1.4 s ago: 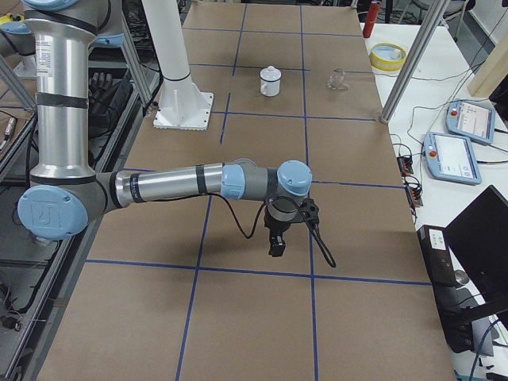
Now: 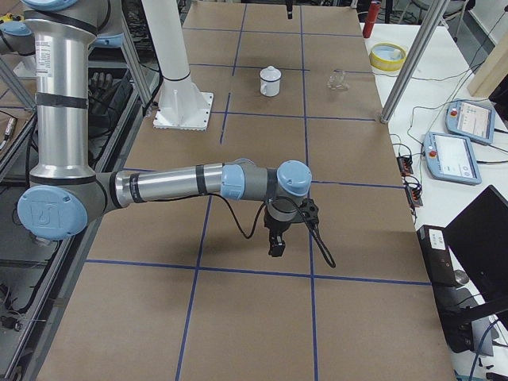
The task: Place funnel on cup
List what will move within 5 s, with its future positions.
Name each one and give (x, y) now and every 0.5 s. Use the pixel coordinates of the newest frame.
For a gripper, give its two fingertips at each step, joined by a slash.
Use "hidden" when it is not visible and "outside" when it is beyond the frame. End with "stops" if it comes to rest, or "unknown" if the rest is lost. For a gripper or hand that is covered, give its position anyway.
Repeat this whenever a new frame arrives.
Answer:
white lid with knob: (271, 72) (271, 72) (271, 72) (271, 72) (269, 64) (266, 54) (264, 47) (257, 62) (255, 68) (255, 72) (255, 72)
robot's left gripper: (291, 15)/(291, 21) (279, 46)/(282, 52) (271, 64)/(275, 72) (269, 68)/(273, 76) (270, 71)/(271, 75) (270, 56)/(271, 59) (263, 44)/(263, 47) (257, 60)/(257, 62) (256, 68)/(256, 71) (256, 69)/(256, 73) (257, 63)/(259, 70)

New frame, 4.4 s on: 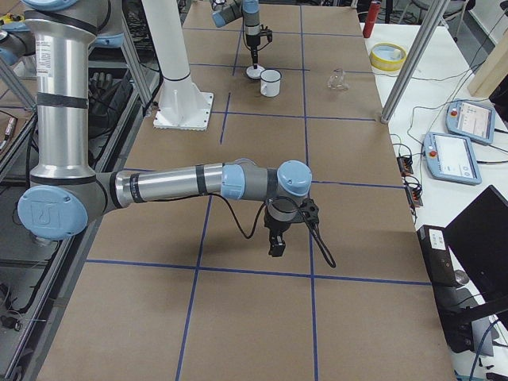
clear glass funnel: (338, 80) (338, 80) (338, 80) (338, 80) (338, 80) (338, 80) (339, 80) (340, 79) (340, 79) (333, 69) (318, 62)
robot's left gripper: (256, 69)/(256, 72) (256, 66)/(257, 72) (273, 53)/(278, 58) (305, 58)/(317, 56) (328, 73)/(342, 66) (333, 79)/(346, 72) (338, 77)/(348, 72) (342, 77)/(350, 73) (347, 75)/(348, 74) (348, 65)/(349, 65) (325, 55)/(326, 55)

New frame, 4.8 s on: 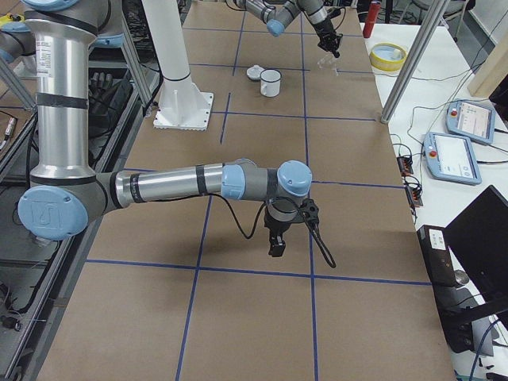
clear glass funnel: (329, 62) (305, 61) (282, 61) (270, 64) (270, 72) stops
robot's left gripper: (338, 60)/(338, 60) (309, 46)/(309, 46) (283, 57)/(283, 57) (277, 75)/(278, 75) (276, 82)/(276, 82) (274, 83)/(275, 83) (273, 78)/(277, 84) (282, 55)/(285, 64) (298, 25)/(296, 33) outside/(292, 6) outside

